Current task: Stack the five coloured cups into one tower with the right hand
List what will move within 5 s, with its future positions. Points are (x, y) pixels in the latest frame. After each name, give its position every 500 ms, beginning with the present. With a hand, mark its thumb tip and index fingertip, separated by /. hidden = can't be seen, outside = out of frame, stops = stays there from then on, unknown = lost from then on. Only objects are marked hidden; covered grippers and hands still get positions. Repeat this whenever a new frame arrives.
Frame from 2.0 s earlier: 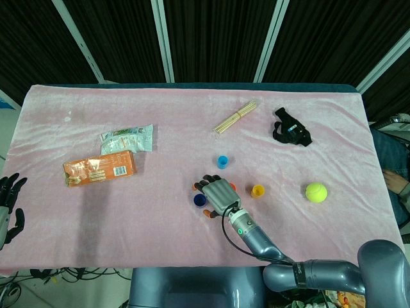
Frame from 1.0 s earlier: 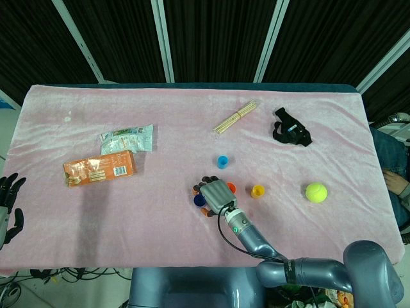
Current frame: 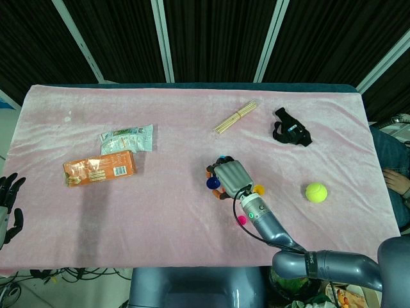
dark blue cup: (213, 184) (222, 186) (228, 188) stops
yellow cup: (258, 191) hidden hidden hidden hidden (258, 191) (258, 191) (249, 180) (234, 181) (229, 185) (229, 186)
right robot hand: (213, 191)/(209, 177) (222, 194)/(218, 179) (230, 196)/(223, 179) (235, 198)/(224, 172) (247, 198)/(237, 169) (256, 201)/(251, 182) (255, 198)/(253, 185) (247, 187)/(243, 174) (233, 188)/(229, 175) (228, 192)/(223, 179) (228, 193)/(223, 177)

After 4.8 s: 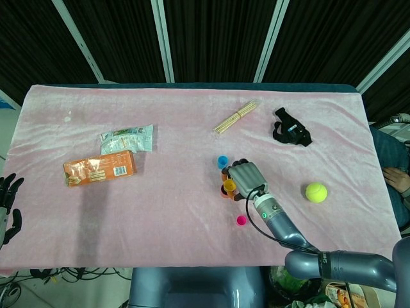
light blue cup: (222, 162) (222, 162) (222, 162) (222, 162) (222, 162) (222, 162) (224, 161) (226, 165) (229, 179) (231, 185) (229, 187)
right robot hand: (228, 193)/(224, 180) (228, 195)/(220, 174) (228, 190)/(218, 162) (223, 179)/(215, 150) (220, 173)/(214, 151) (221, 168)/(217, 152) (221, 166)/(219, 155) (223, 170)/(220, 159) (227, 186)/(223, 174) (229, 193)/(225, 180) (226, 194)/(222, 181)

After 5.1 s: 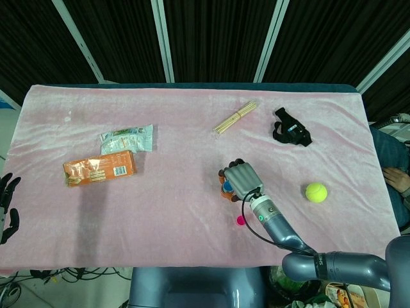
pink cup: (242, 221) (242, 221) (242, 221) (242, 221) (242, 221) (241, 220) (239, 217) (232, 197) (226, 187) stops
right robot hand: (225, 194)/(222, 182) (227, 196)/(216, 171) (238, 203)/(227, 169) (240, 219)/(231, 193) (242, 230)/(234, 208) (241, 227)/(237, 213) (239, 224)/(235, 212) (232, 204)/(228, 191) (226, 193)/(222, 180) (231, 192)/(227, 180) (234, 198)/(222, 158)

